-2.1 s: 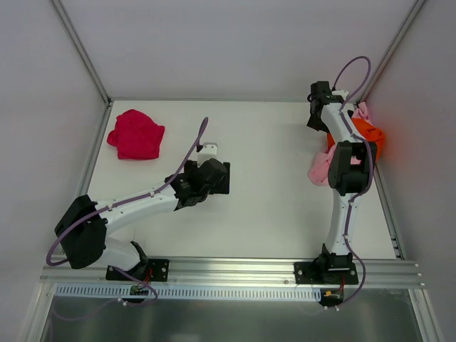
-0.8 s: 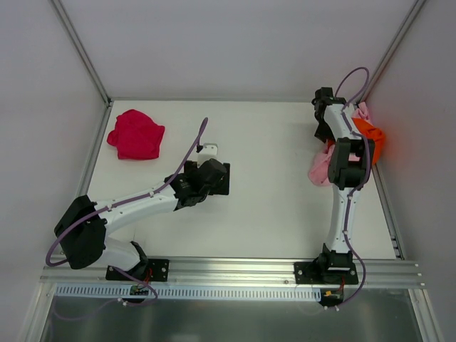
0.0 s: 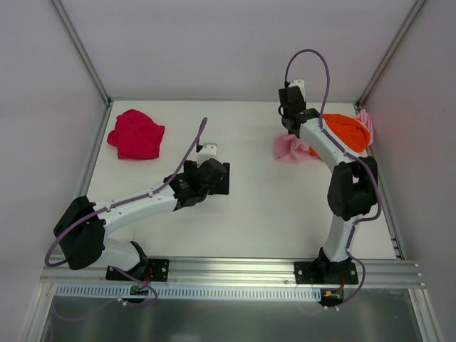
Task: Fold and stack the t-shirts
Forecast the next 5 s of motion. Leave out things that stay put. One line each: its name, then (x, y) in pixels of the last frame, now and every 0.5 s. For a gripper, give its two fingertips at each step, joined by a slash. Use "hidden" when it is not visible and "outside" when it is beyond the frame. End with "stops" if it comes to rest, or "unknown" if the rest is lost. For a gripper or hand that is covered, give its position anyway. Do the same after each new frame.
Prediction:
pink t-shirt: (323, 140) (292, 142) (278, 147) (269, 152) (269, 152) (269, 152) (269, 152) (269, 152) (272, 152) (280, 153) (285, 153)
orange t-shirt: (339, 135) (297, 147) (282, 152) (274, 154) (274, 154) (274, 154) (274, 153) (283, 147) (313, 142) (335, 152) (349, 155)
robot's right gripper: (299, 121)/(300, 121) (268, 124)/(268, 124) (251, 132)/(273, 120) (268, 132)/(291, 125) (273, 147)/(295, 144) (271, 158)/(289, 156) (283, 155)/(283, 155) (311, 118)/(311, 118) (362, 126)/(362, 126) (392, 146)/(392, 146) (393, 137)/(412, 149)

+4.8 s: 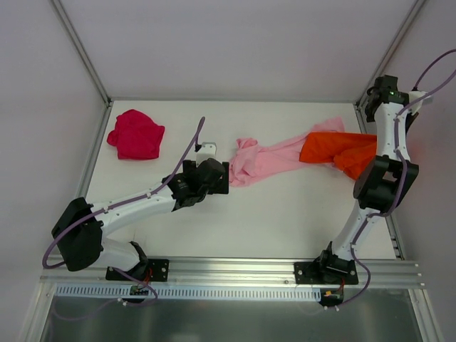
pink t-shirt: (285, 153) (285, 153) (285, 153) (284, 154) (282, 155) (275, 157) (257, 160) (246, 162) (241, 163) stops
orange t-shirt: (348, 152) (350, 160) (352, 162) stops
robot's left gripper: (199, 180)/(225, 182) (203, 181)/(228, 183) (239, 170)/(263, 175) (251, 161)/(274, 167) (231, 164)/(254, 167) (229, 168)/(230, 168) (199, 171)/(199, 171) (179, 176)/(200, 166) (186, 162)/(207, 153) (191, 159)/(211, 151) (192, 143)/(212, 135)
robot's right gripper: (404, 142)/(404, 142) (353, 136)/(376, 146) (302, 119)/(328, 124) (324, 121)/(351, 129) (324, 120)/(352, 129) (321, 122)/(349, 131) (315, 128)/(342, 135) (302, 130)/(327, 135) (295, 131)/(320, 134) (293, 131)/(319, 133) (289, 132)/(315, 133)

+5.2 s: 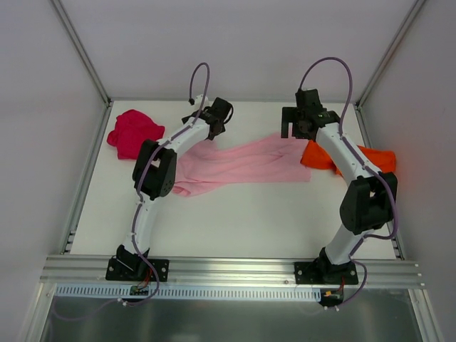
robot's left gripper: (193, 138)/(213, 131) (195, 142)/(214, 136) (196, 141)/(216, 135) (196, 143)/(216, 137) (195, 145)/(215, 138) (196, 145)/(216, 139) (196, 145)/(216, 139) (196, 145)/(216, 139) (201, 144)/(211, 141) (206, 145)/(206, 144) (201, 129)/(202, 129)
robot's right gripper: (287, 134)/(312, 135) (286, 135)/(311, 135) (282, 124)/(306, 124) (291, 128)/(312, 132) (292, 138)/(312, 143) (291, 140)/(311, 144) (290, 125)/(310, 126) (292, 133)/(312, 133) (302, 134)/(305, 134) (301, 135)/(301, 135) (299, 121)/(300, 121)

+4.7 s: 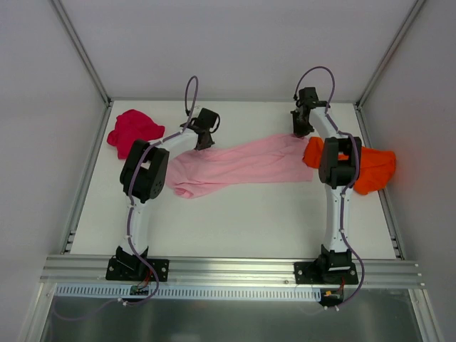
pink t-shirt: (238, 165) (240, 147) (239, 139) (242, 141) (246, 137) (249, 141) (251, 146) (250, 147) (249, 150) (251, 156) (252, 160)
robot's left gripper: (204, 146)/(204, 146) (200, 120)/(200, 120) (183, 111)/(183, 111) (177, 107)/(177, 106) (158, 101)/(158, 101) (154, 113)/(154, 112) (155, 113)/(156, 113) (153, 113)/(153, 113) (164, 116)/(164, 115) (169, 114)/(169, 114) (187, 119)/(188, 119)
robot's right gripper: (298, 137)/(299, 137) (306, 110)/(306, 110) (322, 105)/(322, 105) (324, 97)/(324, 97) (336, 87)/(336, 87) (342, 89)/(343, 89) (336, 92)/(336, 92) (335, 97)/(335, 97) (330, 103)/(330, 103) (319, 107)/(320, 107) (301, 108)/(301, 108)

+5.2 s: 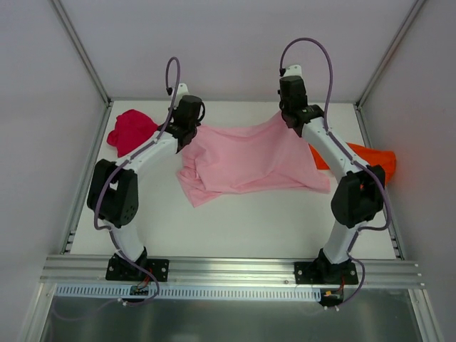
pink t-shirt: (251, 160) (248, 152) (246, 146) (246, 144) (246, 143) (247, 154) (247, 157) (247, 160) stops
robot's left gripper: (186, 118)/(187, 118) (179, 104)/(179, 104) (176, 96)/(176, 96) (179, 94)/(179, 94) (184, 93)/(184, 93) (191, 114)/(192, 114) (196, 114)/(196, 114) (198, 125)/(199, 125) (200, 139)/(200, 139) (199, 149)/(200, 149) (186, 153)/(208, 146)
robot's right gripper: (298, 105)/(298, 105) (298, 95)/(298, 95) (309, 90)/(309, 90) (310, 87)/(311, 87) (314, 87)/(314, 87) (310, 103)/(310, 103) (312, 115)/(312, 114) (314, 127)/(314, 127) (313, 138)/(313, 138) (321, 144)/(321, 144) (309, 142)/(330, 141)

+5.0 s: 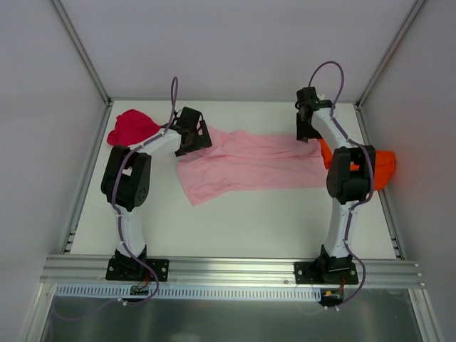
robot's left gripper: (187, 153)/(208, 146) (196, 147)/(207, 143) (201, 135)/(215, 131) (205, 152)/(219, 148) (202, 162)/(219, 158) (203, 163)/(221, 160) (204, 178)/(225, 177) (193, 188)/(214, 186) (190, 191)/(211, 189) (197, 190)/(204, 189) (187, 191)/(193, 190)
robot's right gripper: (309, 141)/(329, 140) (304, 134)/(323, 133) (297, 139)/(316, 138) (293, 136)/(312, 134) (290, 136)/(310, 134) (290, 139)/(310, 136) (298, 152)/(319, 150) (297, 169)/(321, 173) (298, 173)/(321, 174) stops

